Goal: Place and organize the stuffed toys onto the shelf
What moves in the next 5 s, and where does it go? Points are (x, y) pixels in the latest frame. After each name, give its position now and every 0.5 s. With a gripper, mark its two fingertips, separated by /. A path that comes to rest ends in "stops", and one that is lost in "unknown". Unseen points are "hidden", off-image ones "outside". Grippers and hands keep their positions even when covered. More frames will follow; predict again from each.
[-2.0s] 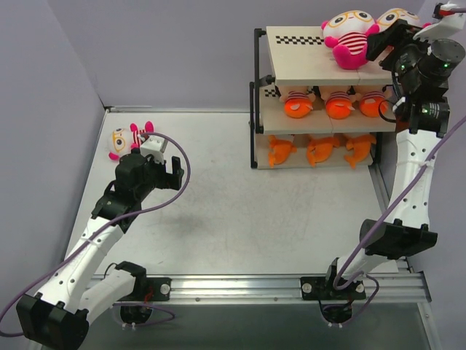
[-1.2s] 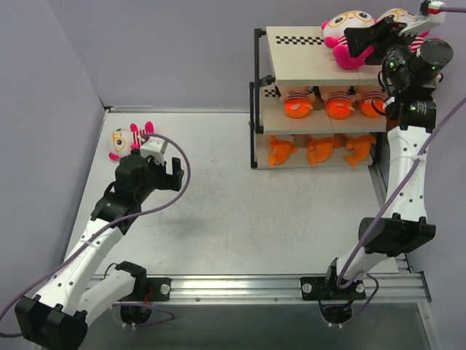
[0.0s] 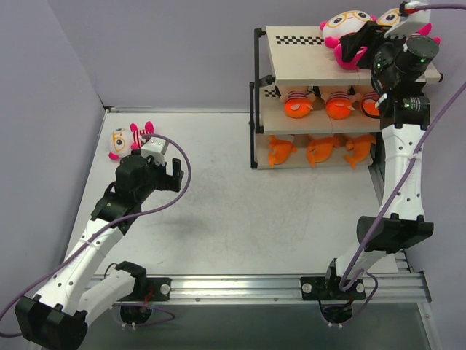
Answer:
robot's right gripper: (341, 38)/(365, 39) (318, 49)/(345, 43) (330, 54)/(357, 48) (331, 58)/(344, 55) (337, 56)/(340, 55) (350, 54)/(354, 53) (351, 53)/(355, 52) (352, 52)/(356, 51) (349, 58)/(353, 58) (348, 58)/(352, 58) (341, 60)/(345, 59)

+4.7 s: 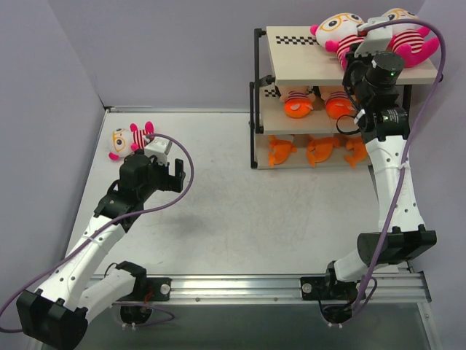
pink striped plush with glasses: (130, 141) (130, 141) (130, 141) (130, 141) (130, 141) (131, 141) (132, 140) (133, 140) (132, 139) (132, 140) (140, 144)
robot's left gripper: (160, 167)/(184, 174) (159, 168)/(184, 175) (160, 168)/(184, 175) (160, 169)/(185, 175) (158, 171)/(182, 174) (134, 174)/(156, 165) (109, 172)/(120, 153) (113, 164)/(118, 147) (114, 158)/(118, 143) (117, 148)/(117, 148) (121, 148)/(121, 148)
robot's right gripper: (347, 58)/(351, 58) (341, 59)/(345, 59) (333, 59)/(355, 57) (337, 54)/(378, 51) (350, 117)/(390, 120) (316, 170)/(344, 175) (309, 169)/(336, 172) (301, 169)/(328, 170) (297, 168)/(323, 169) (297, 165)/(323, 165) (285, 169)/(310, 166)

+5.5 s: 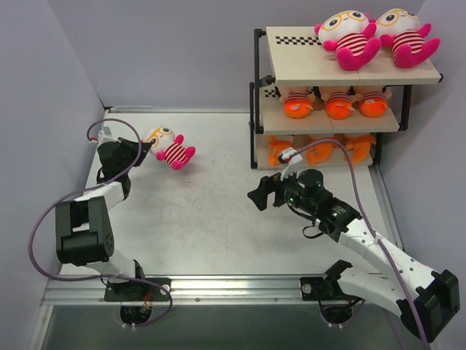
pink striped plush with glasses: (168, 147) (192, 159) (197, 159) (201, 158) (205, 158) (213, 154) (223, 114) (258, 63) (286, 46) (292, 42) (291, 40)
robot's left gripper: (149, 144)/(149, 144) (173, 151)/(173, 151) (181, 154)/(181, 154) (184, 152)/(184, 152) (186, 152)/(186, 152) (166, 142)/(182, 135) (139, 149)/(163, 145) (138, 174)/(164, 174) (141, 177)/(166, 178) stops
robot's right gripper: (248, 193)/(269, 182) (225, 191)/(246, 180) (217, 181)/(236, 172) (218, 180)/(233, 173) (224, 175)/(227, 173) (228, 160)/(232, 158) (241, 123)/(245, 120) (278, 74)/(283, 73) (302, 56)/(306, 56) stops

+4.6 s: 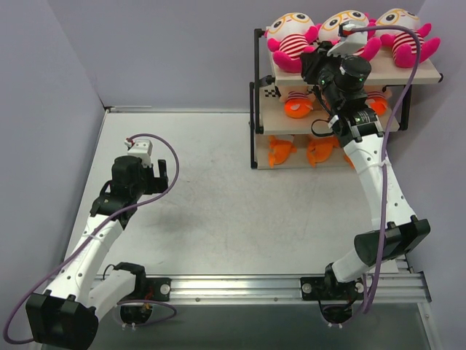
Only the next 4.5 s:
robot's left gripper: (141, 177)/(167, 178) (141, 177)/(167, 178) (142, 177)/(167, 178) (142, 177)/(167, 178) (142, 178)/(167, 179) (141, 177)/(166, 179) (138, 177)/(164, 178) (110, 178)/(140, 175) (86, 199)/(117, 191) (92, 197)/(123, 190)
robot's right gripper: (302, 54)/(306, 55) (300, 54)/(311, 55) (305, 51)/(313, 52) (310, 53)/(314, 54) (304, 56)/(318, 58) (308, 53)/(335, 57) (347, 79)/(386, 88) (378, 148)/(419, 160) (376, 184)/(413, 198) (374, 190)/(409, 205)

